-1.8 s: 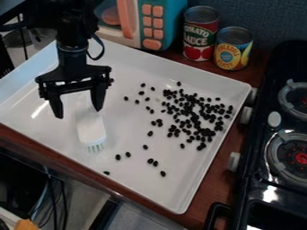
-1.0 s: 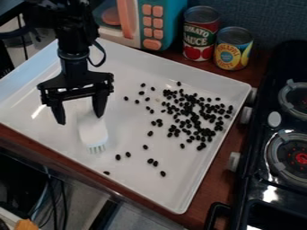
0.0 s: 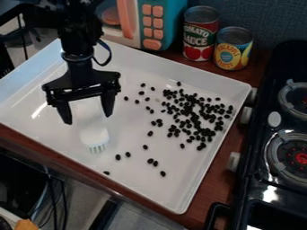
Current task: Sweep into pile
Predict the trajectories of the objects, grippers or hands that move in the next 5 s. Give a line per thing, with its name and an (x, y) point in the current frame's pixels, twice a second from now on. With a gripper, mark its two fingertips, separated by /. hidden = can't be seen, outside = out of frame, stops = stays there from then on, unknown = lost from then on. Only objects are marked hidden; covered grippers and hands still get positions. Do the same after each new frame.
white scrub brush: (93, 128) (92, 128) (89, 129) (86, 130) (93, 130) (105, 120) (128, 117) (149, 115) (154, 114) (161, 111) (173, 106)
black beans: (190, 117) (190, 117) (190, 117) (190, 117) (190, 117) (192, 113) (205, 109) (211, 107) stops
white rectangular tray: (123, 113) (123, 113) (123, 113) (123, 113) (123, 113) (125, 110) (135, 107) (140, 106) stops
black toy stove: (274, 146) (274, 146) (274, 146) (274, 146) (274, 146) (274, 146) (280, 146) (284, 146) stops
black robot gripper: (69, 124)/(108, 116) (68, 127)/(106, 118) (66, 131)/(103, 121) (68, 133)/(100, 124) (76, 132)/(106, 122) (88, 124)/(116, 114) (111, 121)/(139, 110) (132, 120)/(160, 108) (137, 120)/(164, 107) (144, 117)/(171, 103) (156, 113)/(182, 99)

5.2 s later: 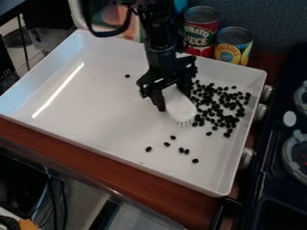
white scrub brush: (178, 105) (183, 97) (188, 90) (188, 89) (166, 114) (155, 130) (150, 138) (160, 136) (169, 135) (185, 122) (199, 110)
black robot gripper: (162, 111)/(188, 97) (166, 104)/(193, 88) (170, 96)/(199, 79) (168, 95)/(199, 77) (145, 121)/(177, 102) (137, 141)/(162, 117) (134, 150)/(155, 124) (144, 148)/(164, 123) (153, 145)/(173, 122) (169, 132)/(187, 109) (183, 120)/(199, 97)

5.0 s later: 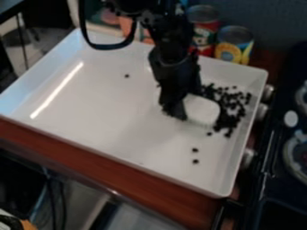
white scrub brush: (199, 110) (207, 100) (211, 84) (208, 86) (201, 111) (193, 136) (189, 153) (200, 137) (211, 122) (220, 110) (226, 103)
black beans: (219, 104) (221, 103) (222, 102) (222, 102) (222, 102) (222, 102) (222, 102) (222, 102) (223, 101) (225, 98) (225, 96)
black robot gripper: (183, 120)/(199, 97) (193, 109)/(208, 87) (196, 94)/(211, 71) (192, 97)/(209, 72) (183, 121)/(203, 96) (175, 145)/(197, 120) (168, 161)/(193, 138) (182, 146)/(203, 123) (194, 131)/(213, 109) (205, 119)/(222, 97) (211, 112)/(226, 90)

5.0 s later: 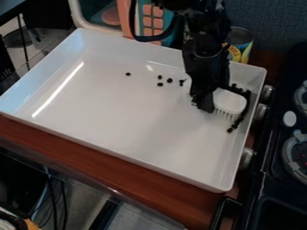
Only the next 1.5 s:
white scrub brush: (226, 103) (203, 77) (148, 67) (121, 74)
black robot gripper: (211, 112)/(226, 90) (184, 86)/(206, 64) (129, 71)/(154, 58) (103, 67)/(133, 70)

